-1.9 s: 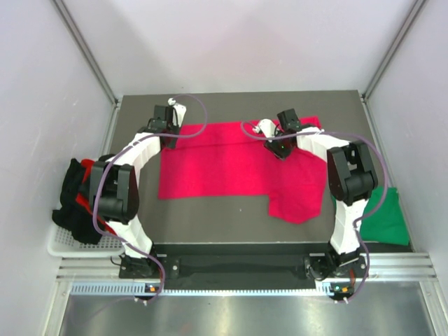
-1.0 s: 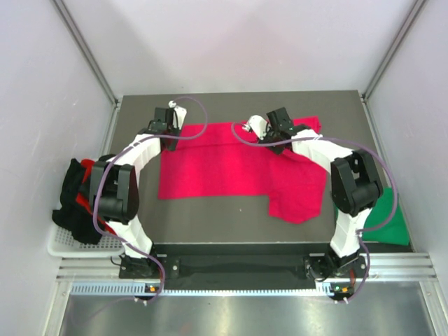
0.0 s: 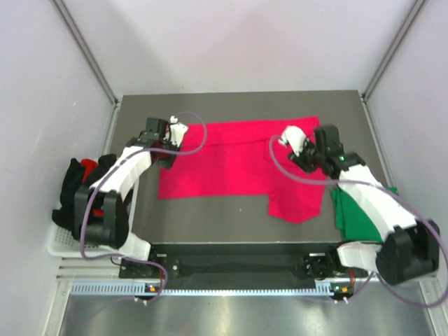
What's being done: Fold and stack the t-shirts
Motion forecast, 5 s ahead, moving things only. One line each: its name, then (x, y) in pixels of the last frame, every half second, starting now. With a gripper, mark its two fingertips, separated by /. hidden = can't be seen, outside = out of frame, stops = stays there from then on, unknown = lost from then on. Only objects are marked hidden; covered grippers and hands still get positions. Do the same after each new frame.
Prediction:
robot's left gripper: (167, 162)/(172, 165) (163, 186)/(168, 191) (158, 197)/(164, 202) (160, 195)/(163, 198) (162, 198)/(162, 198) stops
robot's right gripper: (299, 163)/(304, 156) (313, 205)/(316, 197) (312, 206)/(316, 198) (313, 206)/(317, 198) (319, 216)/(320, 206) (317, 211)/(318, 205) (310, 188)/(311, 182) (315, 188)/(318, 180) (316, 218)/(316, 209) (313, 220)/(313, 212) (311, 217)/(311, 208)

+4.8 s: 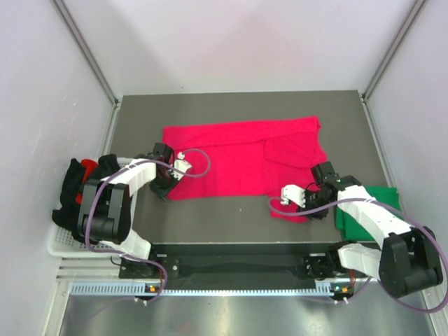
pink-red t-shirt: (250, 165) (250, 165) (249, 162) (247, 155) (245, 149) (244, 146) stops
robot's left gripper: (164, 199)/(164, 199) (164, 199)/(164, 199) (160, 189)/(160, 189) (160, 176)/(160, 176) (164, 159)/(164, 159) (165, 151)/(165, 151) (166, 144)/(166, 144) (166, 145)/(166, 145) (165, 144)/(165, 144) (161, 138)/(164, 140) (167, 162)/(168, 162)
robot's right gripper: (311, 217)/(312, 208) (311, 213)/(311, 212) (314, 194)/(314, 194) (316, 169)/(316, 169) (306, 143)/(306, 143) (304, 127)/(304, 127) (302, 127)/(302, 127) (304, 121)/(304, 121) stops

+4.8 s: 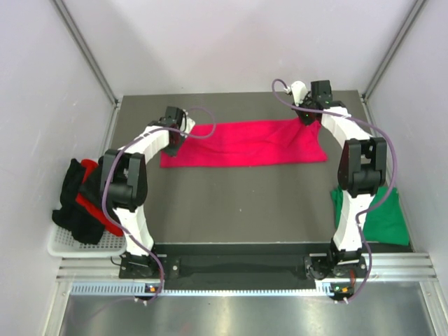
robot's left gripper: (167, 154)/(168, 154) (166, 166)/(167, 166) stops
robot's right gripper: (302, 120)/(302, 120) (301, 120)/(302, 120) (290, 136)/(299, 127) (287, 151)/(291, 146) (284, 145)/(285, 144) (273, 119)/(274, 117) (276, 132)/(285, 121) (284, 127)/(289, 121) (282, 130)/(286, 126) (284, 130)/(289, 126) (300, 106)/(307, 101)

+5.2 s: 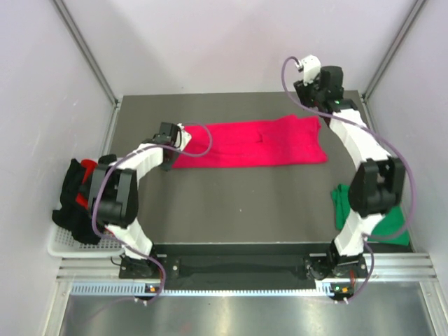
pink-red t-shirt: (244, 143) (244, 143) (244, 143) (244, 143) (244, 150) (245, 158) (245, 162) (245, 164) (247, 167) (247, 170) (248, 172)
robot's left gripper: (161, 165)/(164, 167) (161, 162)/(163, 165) (164, 165)/(166, 168) (164, 166)/(165, 166) (166, 185)/(166, 185) (176, 208)/(176, 208) (184, 218)/(184, 218) (191, 220)/(191, 220) (220, 231)/(220, 231) (244, 235)/(244, 235) (260, 240)/(260, 240)
robot's right gripper: (302, 97)/(312, 91) (299, 134)/(311, 127) (299, 138)/(310, 131) (298, 142)/(310, 135) (299, 138)/(310, 132) (301, 140)/(311, 136) (300, 136)/(309, 133) (302, 132)/(302, 132) (291, 119)/(291, 119) (273, 113)/(273, 113) (260, 101)/(261, 100)

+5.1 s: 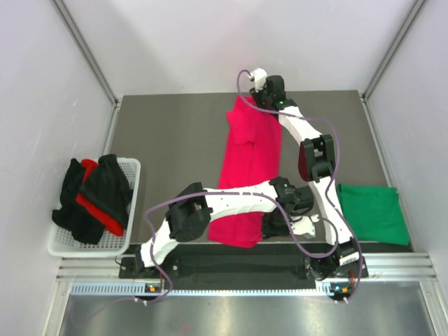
robot's left gripper: (264, 240)/(264, 240) (270, 231)/(270, 234) (221, 147)/(223, 148) (216, 151)/(218, 151) (222, 153)/(225, 153) (225, 151)/(228, 151) (226, 153)/(226, 153) (223, 153)/(225, 153) (206, 148)/(217, 147) (206, 197)/(214, 193) (214, 216)/(221, 212)
robot's right gripper: (256, 101)/(261, 98) (266, 91)/(278, 84) (276, 110)/(285, 105) (272, 135)/(282, 132) (278, 146)/(287, 145) (275, 143)/(281, 143) (277, 140)/(277, 140) (277, 133)/(277, 133) (279, 145)/(285, 145) (283, 199)/(290, 201) (278, 220)/(284, 222)

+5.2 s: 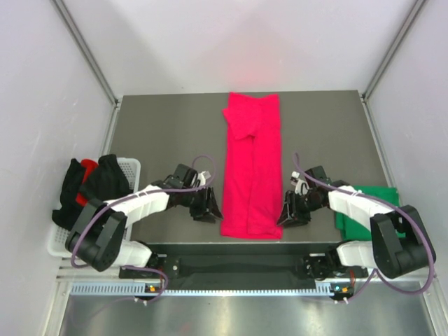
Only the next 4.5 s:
pink-red t-shirt: (252, 166) (252, 166) (252, 166) (252, 157) (252, 147) (253, 142) (253, 139) (253, 137) stops
robot's left gripper: (216, 221)/(223, 219) (218, 230)/(224, 228) (223, 225)/(224, 225) (224, 214)/(224, 214) (225, 174)/(225, 174) (229, 156)/(229, 156) (230, 144)/(230, 144) (230, 142)/(230, 142) (222, 134)/(226, 134) (219, 170)/(228, 167)
robot's right gripper: (278, 224)/(283, 226) (278, 227)/(283, 228) (278, 229)/(279, 229) (276, 211)/(276, 211) (282, 177)/(282, 177) (277, 154)/(277, 154) (278, 140)/(278, 140) (277, 140)/(277, 140) (277, 146)/(282, 147) (282, 171)/(286, 172)

